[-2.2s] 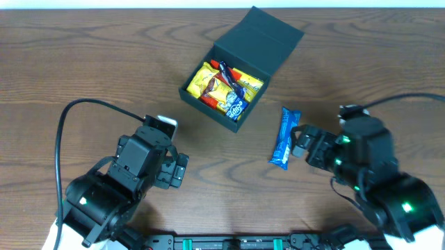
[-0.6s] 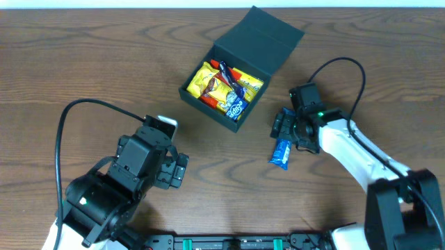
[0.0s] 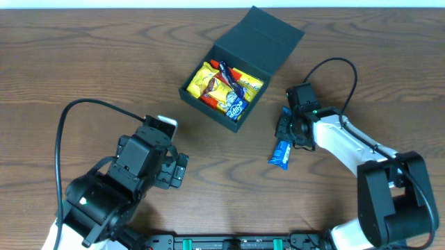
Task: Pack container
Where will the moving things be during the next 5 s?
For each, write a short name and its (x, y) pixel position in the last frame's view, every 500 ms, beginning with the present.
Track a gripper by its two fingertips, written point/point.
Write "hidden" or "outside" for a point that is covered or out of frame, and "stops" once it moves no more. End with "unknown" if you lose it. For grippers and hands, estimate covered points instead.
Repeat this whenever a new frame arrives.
long blue snack packet: (285, 138) (288, 132) (290, 96) (274, 68) (256, 62) (243, 64) (237, 67) stops
robot's right gripper: (283, 133)/(290, 136) (286, 132)/(293, 134) (291, 91)/(297, 90) (268, 63)/(273, 60) (249, 59)/(253, 56) (237, 63)/(241, 59) (230, 66)/(234, 62) (234, 71)/(239, 66) (231, 75)/(242, 62) (236, 60)/(236, 60) (235, 102)/(235, 102)

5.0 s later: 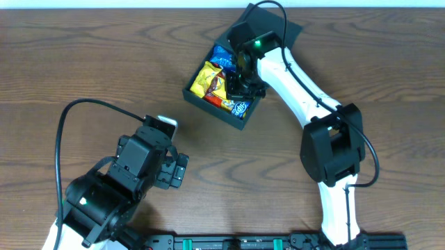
dark green box with hinged lid: (242, 67) (243, 68) (247, 68) (249, 68) (248, 70) (247, 73) (237, 88) (231, 101) stops
long blue snack packet: (238, 67) (238, 69) (245, 71) (249, 71) (248, 73) (246, 76) (237, 92) (233, 107) stops
robot's right gripper: (235, 102)/(235, 102) (242, 120)/(242, 120) (273, 116)/(273, 116) (273, 110)/(273, 110) (236, 107)/(236, 107) (228, 120)/(228, 120) (227, 144)/(227, 144) (216, 158)/(216, 158) (217, 137)/(217, 137) (214, 129)/(214, 129) (219, 125)/(219, 125)

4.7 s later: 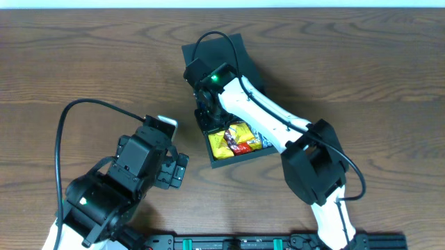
robot's right gripper: (215, 131)/(215, 131) (232, 100)/(232, 100) (285, 57)/(285, 57) (276, 42)/(276, 42) (276, 51)/(276, 51) (270, 75)/(270, 75) (279, 73)/(279, 73) (282, 69)/(282, 69) (260, 73)/(260, 73) (251, 76)/(251, 76) (244, 81)/(244, 81)

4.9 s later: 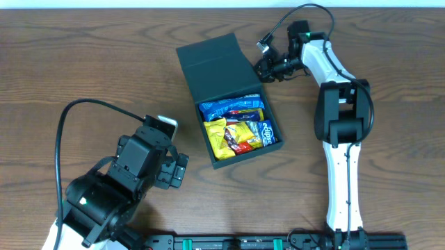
dark green box with hinged lid: (229, 101) (227, 102) (224, 102) (220, 102) (216, 101) (211, 109) (209, 118) (216, 122) (216, 122) stops
long blue snack packet: (231, 107) (228, 108) (225, 108) (222, 108) (218, 108) (215, 115) (214, 123) (219, 129) stops
robot's right gripper: (246, 78)/(246, 78) (237, 81)/(237, 81) (234, 76)/(234, 76) (233, 72)/(233, 72) (233, 69)/(233, 69) (224, 75)/(224, 75) (236, 95)/(236, 95) (244, 104)/(244, 104) (237, 91)/(237, 91) (225, 84)/(225, 84) (222, 77)/(222, 77)

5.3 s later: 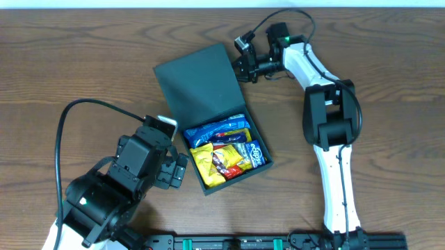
dark green box with hinged lid: (213, 119) (213, 117) (229, 153) stops
robot's left gripper: (143, 137)/(179, 155) (143, 137)/(179, 155) (143, 137)/(179, 155) (143, 137)/(179, 155) (143, 137)/(179, 155) (143, 137)/(179, 155) (143, 137)/(179, 155) (143, 137)/(179, 155) (122, 137)/(162, 149) (83, 153)/(127, 152) (91, 168)/(132, 168)
robot's right gripper: (222, 73)/(222, 73) (223, 59)/(223, 59) (231, 75)/(231, 75) (243, 92)/(243, 92) (241, 110)/(241, 110) (230, 160)/(230, 160) (212, 182)/(212, 182) (204, 180)/(226, 158) (194, 192)/(212, 167) (192, 194)/(192, 194) (190, 195)/(190, 195)

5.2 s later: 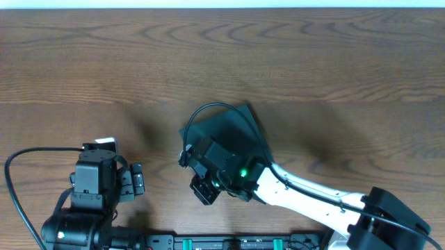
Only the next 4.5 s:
dark green box with hinged lid: (227, 150) (229, 147) (244, 132) (254, 124) (254, 124) (253, 121) (252, 115) (251, 109) (248, 103) (246, 98)
robot's right gripper: (192, 188)/(192, 188) (195, 175)/(195, 175) (214, 152)/(214, 152) (220, 149)/(220, 149) (256, 160)/(256, 160) (245, 156)/(245, 156) (242, 146)/(242, 146) (263, 144)/(263, 144) (255, 133)/(255, 133) (247, 125)/(247, 125)

